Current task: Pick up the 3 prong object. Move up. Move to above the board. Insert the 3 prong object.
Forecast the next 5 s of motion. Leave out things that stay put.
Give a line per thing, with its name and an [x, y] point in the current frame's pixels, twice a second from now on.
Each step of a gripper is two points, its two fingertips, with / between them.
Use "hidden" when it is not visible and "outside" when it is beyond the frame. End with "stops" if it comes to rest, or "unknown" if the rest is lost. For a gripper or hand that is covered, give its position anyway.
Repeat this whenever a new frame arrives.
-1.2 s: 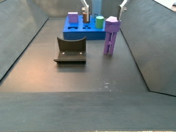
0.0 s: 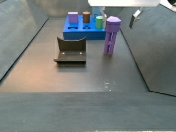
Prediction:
purple three-prong object: [111, 34] [111, 34] [112, 33] [113, 34] [112, 33] [115, 24] [119, 14] [116, 10] [112, 6] [109, 2] hidden
gripper: [106, 28]/[129, 28] [105, 27]/[127, 27] [108, 26]/[122, 26] [111, 27]/[120, 27] [108, 25]/[118, 25] [110, 14]/[120, 14] outside outside outside outside outside

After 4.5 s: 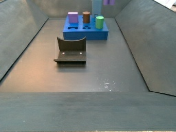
purple three-prong object: [109, 2] hidden hidden hidden [91, 2] [88, 4] [84, 6] [84, 8] [85, 8] [86, 10] [87, 13]
gripper: outside outside outside outside outside outside outside outside outside outside [82, 2]/[90, 2]

